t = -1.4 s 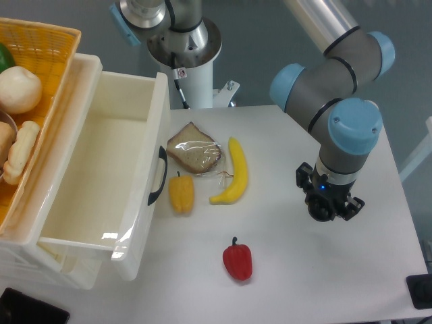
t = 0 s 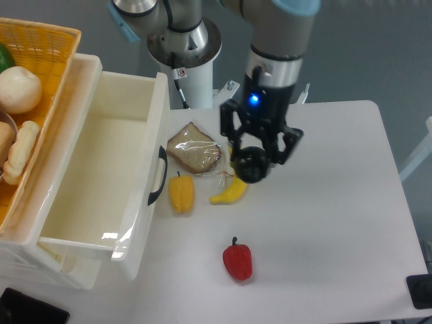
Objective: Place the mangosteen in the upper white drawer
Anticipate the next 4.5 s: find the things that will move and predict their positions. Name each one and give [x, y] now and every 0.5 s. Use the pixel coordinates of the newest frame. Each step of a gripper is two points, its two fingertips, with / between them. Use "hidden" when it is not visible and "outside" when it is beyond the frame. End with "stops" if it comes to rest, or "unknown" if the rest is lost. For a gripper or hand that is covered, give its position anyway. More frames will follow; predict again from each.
dark round mangosteen: [251, 165] [197, 159] [143, 152] [107, 149] [110, 164] [110, 184] [108, 210] [107, 233] stops
gripper: [245, 165]/[244, 165] [175, 155]/[174, 154] [126, 147]/[125, 146] [111, 148]/[109, 145] [117, 164]/[109, 148] [116, 177]/[102, 142] [116, 177]/[100, 142] [162, 179]/[135, 147] [256, 186]/[219, 161] [313, 204]/[277, 184]

